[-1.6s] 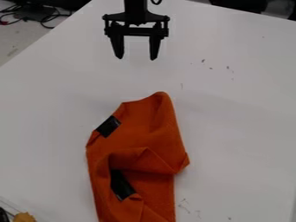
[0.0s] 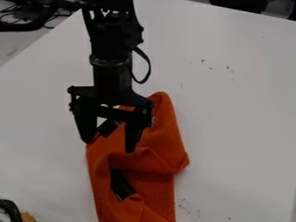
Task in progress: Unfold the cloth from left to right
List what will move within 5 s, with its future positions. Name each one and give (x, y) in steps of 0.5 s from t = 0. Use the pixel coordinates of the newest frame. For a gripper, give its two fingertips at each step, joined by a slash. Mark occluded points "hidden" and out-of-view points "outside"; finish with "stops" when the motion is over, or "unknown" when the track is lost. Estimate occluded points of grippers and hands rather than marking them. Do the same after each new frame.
orange cloth: (137, 163) (137, 163) (137, 163) (138, 163) (140, 163) (144, 163) (159, 164) (168, 166) stops
black robot gripper: (87, 143)/(129, 152) (91, 160)/(131, 169) (99, 171)/(125, 177) (120, 166)/(133, 169) (145, 154)/(156, 156) (174, 146)/(182, 147) (215, 151)/(224, 151) (239, 156)/(247, 157) (233, 144)/(256, 150) (224, 126)/(263, 137) (206, 108)/(247, 120)

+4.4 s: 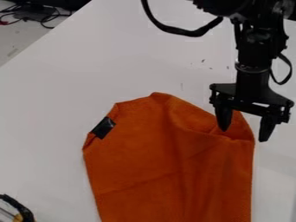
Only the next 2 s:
black robot gripper: (224, 130)/(262, 141) (215, 110)/(256, 122) (171, 100)/(210, 114) (113, 145)/(157, 157) (62, 164)/(108, 172)

